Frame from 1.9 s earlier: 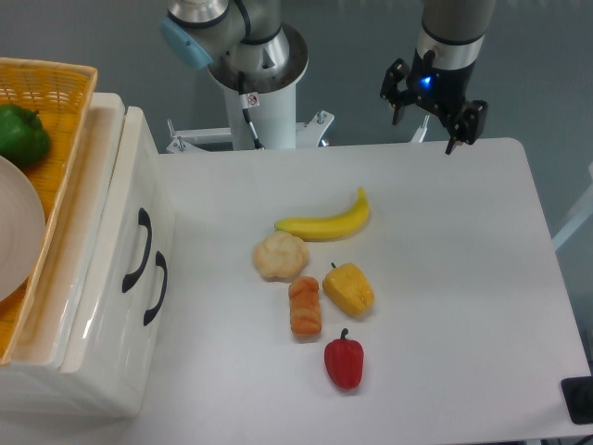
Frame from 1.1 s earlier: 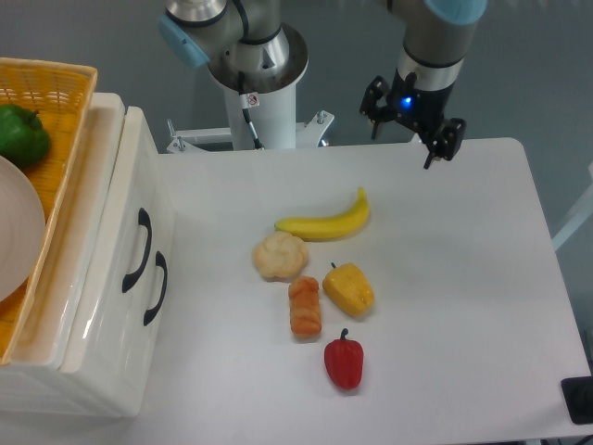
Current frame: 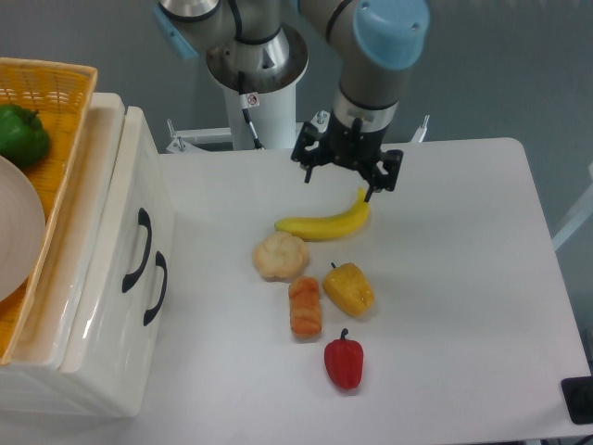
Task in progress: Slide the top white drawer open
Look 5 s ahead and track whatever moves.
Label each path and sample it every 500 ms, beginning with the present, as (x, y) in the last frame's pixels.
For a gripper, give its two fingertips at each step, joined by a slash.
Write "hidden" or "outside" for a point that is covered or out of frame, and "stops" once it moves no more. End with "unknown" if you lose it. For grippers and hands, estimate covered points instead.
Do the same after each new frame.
gripper: (366, 194)/(310, 178) (337, 219)/(280, 209) (297, 246)/(239, 239) (264, 254)/(206, 243) (237, 258)/(179, 245) (224, 261)/(165, 251) (214, 258)/(156, 250) (207, 258)/(149, 250) (199, 259)/(140, 250) (199, 260)/(141, 251) (195, 262)/(137, 253)

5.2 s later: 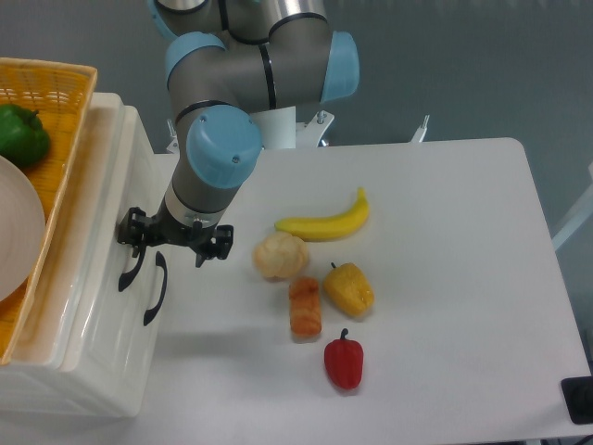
white drawer with black handle: (54, 246) (57, 246) (66, 247) (77, 248) (89, 250) (97, 251) (109, 252) (125, 253) (137, 254) (149, 255) (156, 256)
gripper: (195, 261)/(137, 252) (200, 262)/(142, 253) (206, 264)/(148, 255) (219, 266)/(161, 257) (232, 266)/(175, 257) (239, 268)/(181, 260) (255, 269)/(198, 261) (268, 270)/(211, 263) (284, 270)/(227, 264) (298, 269)/(241, 264) (306, 270)/(250, 265)

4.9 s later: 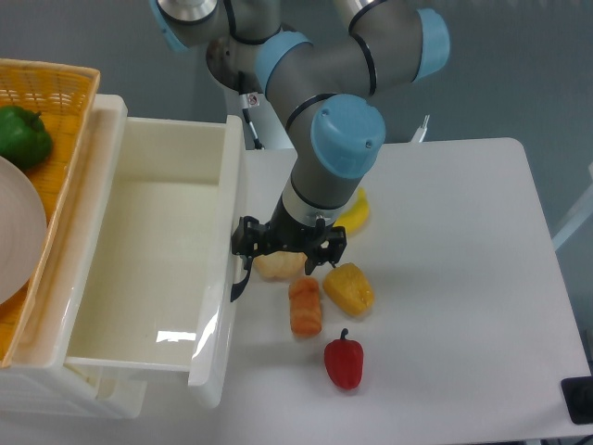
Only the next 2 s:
gripper: (306, 270)/(249, 265) (304, 270)/(248, 265) (301, 271)/(246, 266) (301, 274)/(246, 269) (334, 276)/(278, 265)

